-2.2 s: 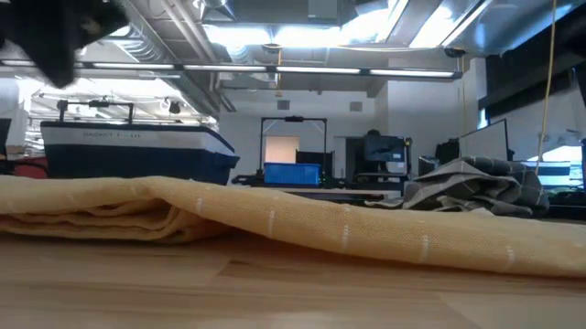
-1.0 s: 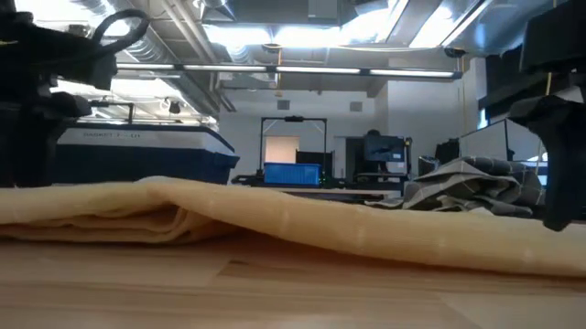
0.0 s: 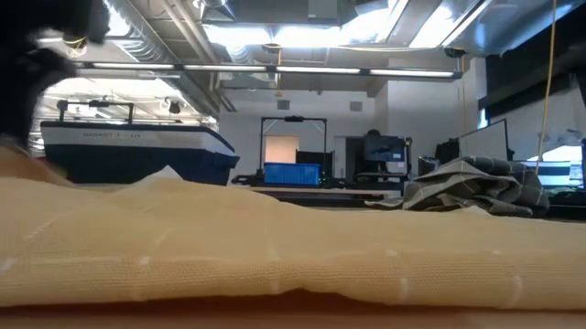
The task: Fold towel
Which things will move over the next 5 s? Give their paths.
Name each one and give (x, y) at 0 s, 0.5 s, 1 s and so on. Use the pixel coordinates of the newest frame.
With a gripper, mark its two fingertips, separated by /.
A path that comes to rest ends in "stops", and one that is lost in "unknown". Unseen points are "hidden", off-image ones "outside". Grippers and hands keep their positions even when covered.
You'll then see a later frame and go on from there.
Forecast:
yellow checked towel: (293, 245) (293, 242) (293, 240) (300, 240) (307, 247) stops
folded yellow waffle towel: (18, 178) hidden hidden hidden (94, 203) stops
robot's left gripper: (15, 160)/outside (19, 134)/outside (114, 183)/(99, 194) (60, 206)/(50, 222) (28, 195)/(15, 212) (103, 122)/(84, 121) (222, 157)/(209, 152) (213, 229)/(199, 236) (205, 235)/(192, 241) stops
robot's right gripper: outside (553, 198)/(511, 179) (527, 221)/(493, 199) (556, 235)/(520, 212) outside/(551, 200) outside/(539, 121) outside/(553, 145) outside/(572, 172) outside outside outside

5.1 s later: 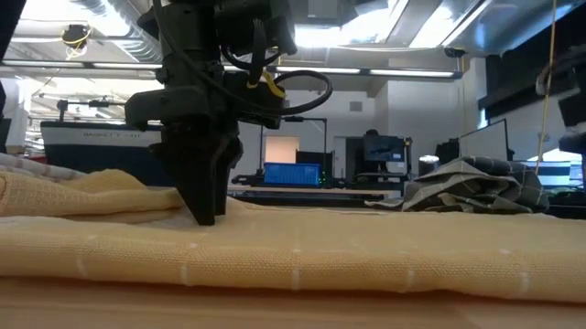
robot's left gripper: (208, 235)/(195, 241) (201, 236)/(188, 242) (192, 237)/(181, 243) (196, 237)/(186, 243) (196, 237)/(186, 243) (215, 215)/(205, 218) (203, 219)/(193, 223) (210, 224)/(197, 229) (201, 220)/(182, 224) (197, 228)/(181, 235) (196, 229)/(180, 237)

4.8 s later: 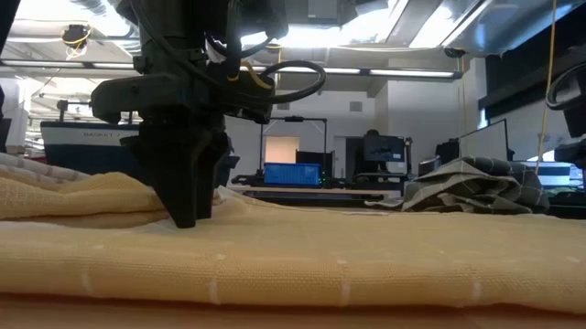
yellow checked towel: (306, 258) (311, 250) (328, 238) (343, 230) (360, 188) (376, 145) (394, 116) (396, 110) (375, 182) (360, 174) (359, 155)
robot's left gripper: (197, 229)/(180, 237) (193, 231)/(182, 236) (188, 232)/(187, 233) (208, 206)/(208, 207) (219, 138)/(219, 138) (214, 52)/(214, 52) (229, 59)/(229, 59) (238, 42)/(238, 42) (112, 160)/(112, 160) outside (118, 101)/(118, 101)
robot's right gripper: outside outside outside outside outside outside (560, 35)/(560, 35) (538, 40)/(538, 40) outside outside outside

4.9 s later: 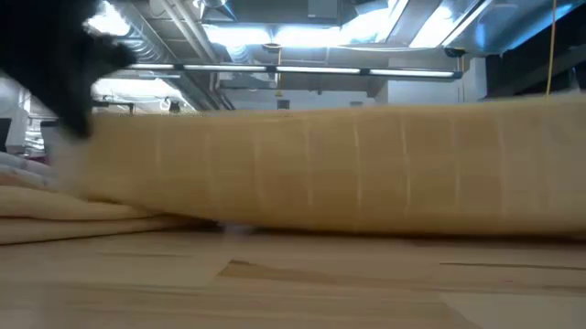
yellow checked towel: (348, 167) (365, 132) (334, 171) (306, 221) (293, 249) (293, 249) (293, 249) (293, 249) (297, 235) stops
folded yellow waffle towel: (99, 210) (101, 209) (95, 214) hidden hidden hidden hidden hidden (78, 225) stops
robot's left gripper: (79, 139)/(79, 139) (193, 32)/(193, 32) (56, 131)/(56, 131) outside outside (175, 144)/(165, 142) (262, 119)/(264, 112) (292, 121)/(297, 113) (322, 100)/(331, 85) (337, 90)/(346, 73) (343, 82)/(352, 64)
robot's right gripper: outside (515, 30)/(515, 30) outside outside outside outside outside outside outside outside outside

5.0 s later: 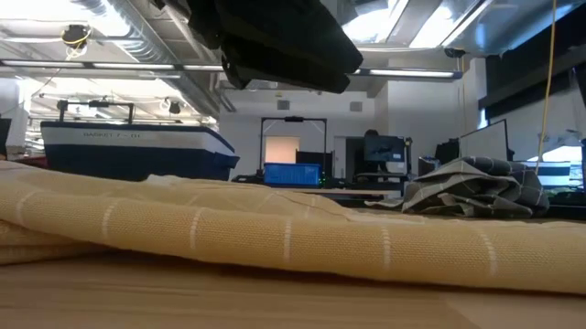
yellow checked towel: (298, 231) (295, 231) (295, 231) (293, 232) (290, 232) (287, 232) (288, 231) (292, 228) (299, 226) (324, 219) (362, 208)
robot's left gripper: (343, 82)/(352, 64) (343, 84)/(353, 66) (343, 84)/(352, 66) (343, 84)/(352, 66) (343, 84)/(353, 65) (379, 101)/(390, 81) (510, 143)/(540, 136) (558, 251)/outside (544, 254)/(584, 262) (546, 249)/outside (422, 159)/(436, 152)
robot's right gripper: outside outside outside outside outside outside outside outside outside outside (558, 62)/(559, 65)

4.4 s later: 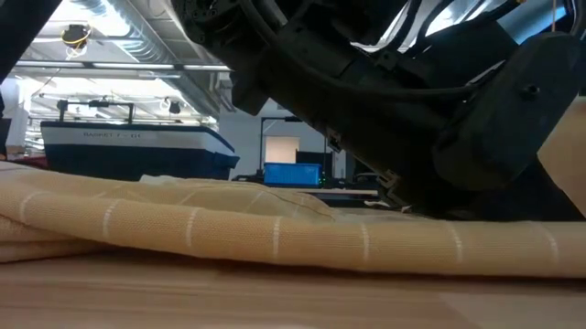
yellow checked towel: (316, 221) (354, 210) (392, 200) (411, 183) (405, 169) (392, 173) (388, 181) (386, 188) (385, 196) (374, 195) (366, 194)
folded yellow waffle towel: (78, 225) (84, 228) (89, 232) (96, 230) stops
robot's left gripper: (543, 256)/(583, 264) (483, 150)/(508, 140) (419, 256)/(436, 267) (459, 227)/(482, 230) (273, 138)/(271, 134) (235, 205)/(233, 213) (239, 200)/(236, 206) (193, 138)/(183, 134) (192, 124)/(182, 122) (182, 65)/(169, 48) (258, 76)/(252, 48)
robot's right gripper: outside (557, 61)/(557, 64) (580, 61)/(581, 64) (482, 4)/(483, 8) (430, 9)/(431, 13) (335, 57)/(336, 61) (285, 85)/(287, 89) (250, 103)/(253, 107) (249, 104)/(266, 128) (234, 48)/(258, 90) (517, 24)/(481, 54)

